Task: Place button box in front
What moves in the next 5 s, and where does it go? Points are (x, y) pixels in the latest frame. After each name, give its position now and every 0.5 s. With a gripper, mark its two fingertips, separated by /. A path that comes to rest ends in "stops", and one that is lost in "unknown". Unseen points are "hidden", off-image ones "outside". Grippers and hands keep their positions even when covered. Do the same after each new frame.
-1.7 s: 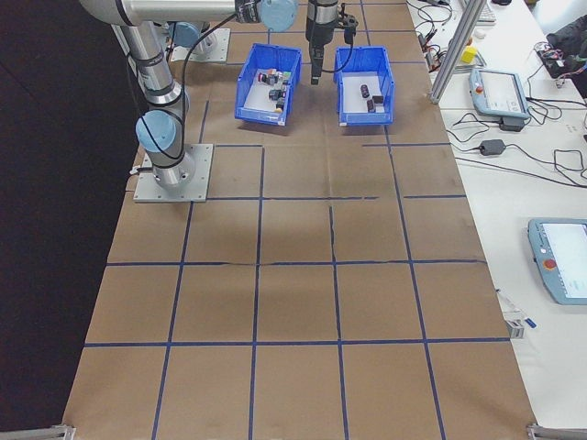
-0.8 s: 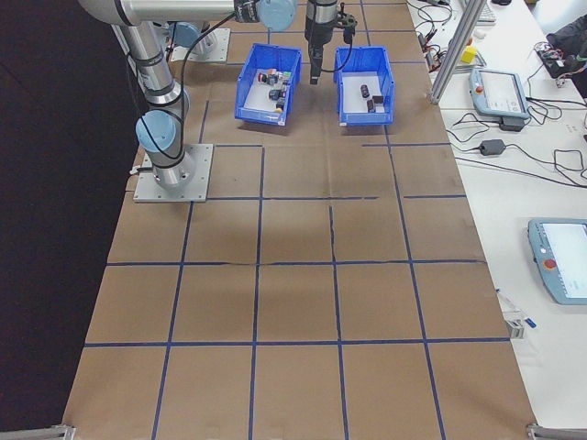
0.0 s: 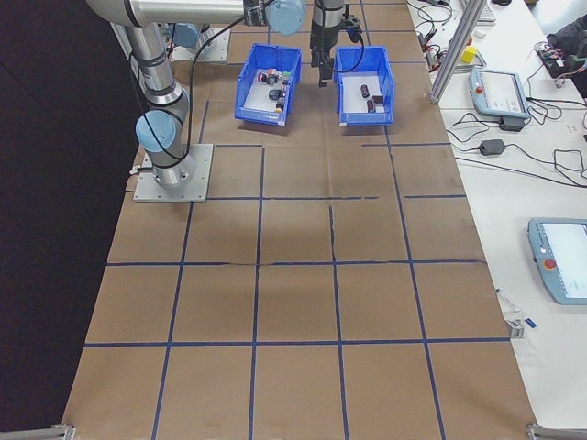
blue bin with colored buttons: (269, 84) (269, 84) (269, 84) (269, 84) (269, 84) (269, 84) (269, 84) (268, 82) (269, 79) (290, 69) (333, 57)
blue bin with dark cylinders: (364, 86) (364, 86) (364, 86) (364, 86) (364, 86) (364, 86) (363, 86) (371, 89) (380, 95) (379, 124) (360, 146)
robot's left gripper: outside/(287, 5) (259, 5)/(275, 13) (238, 27)/(259, 31) (238, 49)/(259, 51) (240, 56)/(261, 57) (242, 63)/(262, 65) (241, 75)/(258, 77) (244, 81)/(245, 81) (247, 75)/(247, 75) (270, 61)/(270, 61) (309, 54)/(309, 54)
robot's right gripper: (315, 68)/(322, 87) (326, 67)/(344, 83) (330, 60)/(354, 68) (329, 59)/(352, 62) (327, 67)/(349, 69) (328, 75)/(347, 76) (336, 77)/(339, 77) (345, 71)/(347, 71) (356, 81)/(357, 81) (351, 109)/(352, 109) (330, 132)/(331, 132)

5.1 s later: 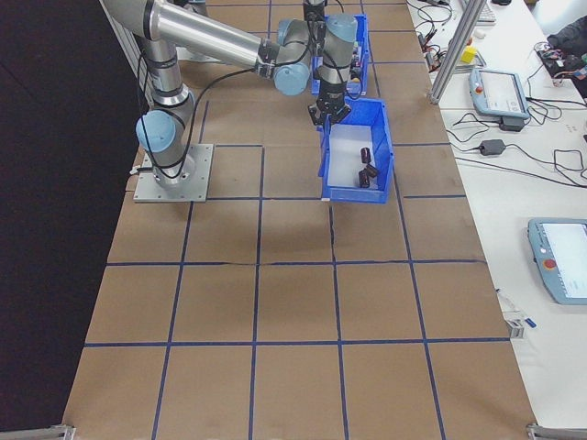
blue bin with colored buttons: (341, 55) (364, 74) (366, 82) (365, 87) stops
blue bin with dark cylinders: (357, 150) (348, 154) (347, 154) (345, 154) (336, 152) (327, 150) (318, 146) (307, 128) (296, 110) (293, 105) (292, 103)
robot's left gripper: (316, 55)/(316, 55) (339, 76)/(339, 76) (343, 83)/(345, 83) (330, 71)/(348, 69) (306, 20)/(324, 25) outside outside outside outside stops
robot's right gripper: (325, 133)/(327, 133) (316, 137)/(317, 137) (316, 137)/(317, 137) (316, 137)/(317, 137) (313, 138)/(314, 138) (305, 139)/(307, 139) (289, 130)/(290, 130) (277, 119)/(279, 119) (270, 99)/(272, 99) (270, 85)/(271, 85) (268, 83)/(271, 83)

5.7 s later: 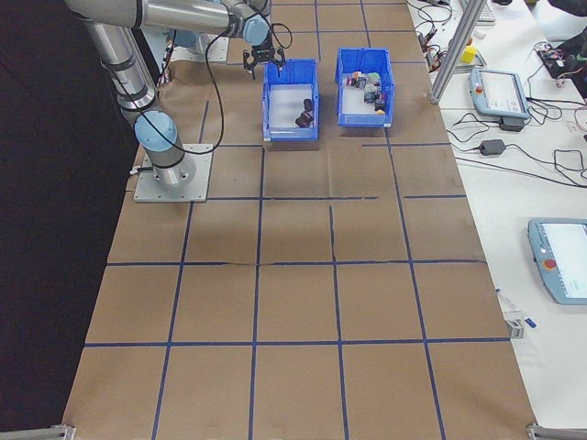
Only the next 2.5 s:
robot's right gripper: (256, 80)/(279, 78) (265, 79)/(289, 78) (283, 84)/(305, 89) (305, 79)/(316, 94) (310, 72)/(312, 91) (308, 69)/(308, 88)

